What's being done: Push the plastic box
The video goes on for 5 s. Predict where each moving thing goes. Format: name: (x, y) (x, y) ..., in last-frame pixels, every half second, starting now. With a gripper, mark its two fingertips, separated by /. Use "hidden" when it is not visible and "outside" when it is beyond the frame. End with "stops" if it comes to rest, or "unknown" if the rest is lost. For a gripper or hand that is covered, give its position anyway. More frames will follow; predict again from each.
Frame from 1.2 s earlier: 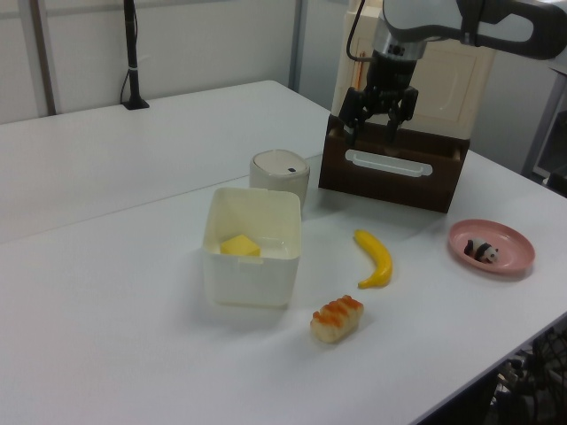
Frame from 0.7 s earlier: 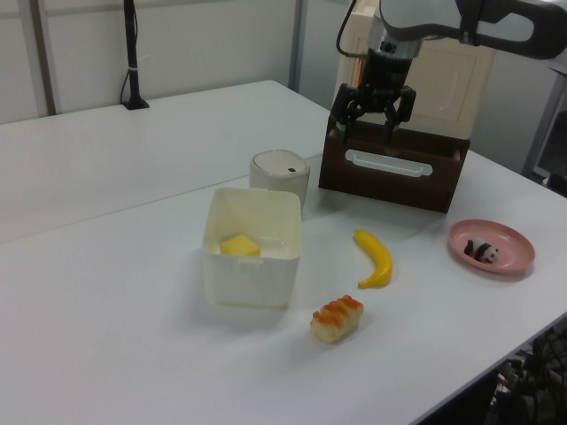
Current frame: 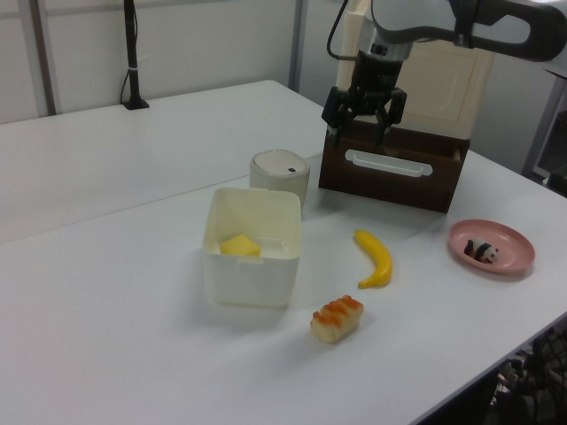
translucent white plastic box: (252, 247) (252, 247) (252, 247) (252, 247) (252, 247) (252, 247) (252, 247) (252, 247) (246, 246) (236, 244) (224, 242)
yellow block: (240, 251) (240, 251) (240, 251) (240, 251) (240, 251) (240, 251) (240, 251) (240, 251) (235, 250) (226, 249) (215, 247)
gripper: (374, 144)/(334, 146) (367, 151)/(329, 155) (356, 156)/(328, 167) (350, 160)/(342, 180) (343, 186)/(341, 207) (334, 201)/(337, 224) (323, 218)/(327, 241) (314, 220)/(315, 244) (307, 228)/(306, 253) (296, 222)/(293, 247) (281, 224)/(277, 249)

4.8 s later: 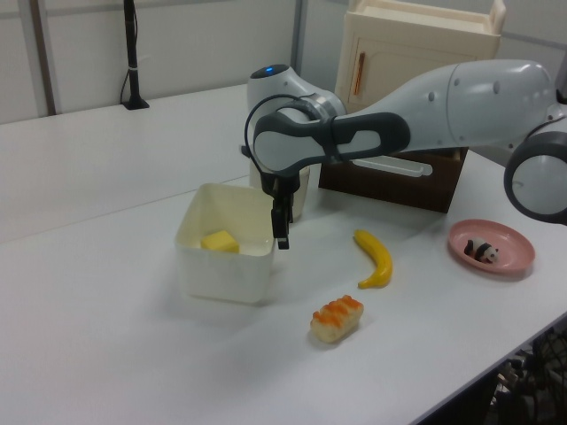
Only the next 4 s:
translucent white plastic box: (229, 243) (215, 242) (212, 241) stops
yellow block: (220, 247) (207, 246) (204, 245) stops
purple cube: hidden hidden hidden hidden hidden hidden hidden (454, 252) (443, 267)
gripper: (288, 223)/(284, 247) (276, 222)/(269, 247) (272, 217)/(265, 242) (271, 219)/(265, 244) (306, 165)/(296, 189) (339, 132)/(307, 145) (376, 123)/(338, 128) (382, 130)/(343, 134) (383, 130)/(344, 133)

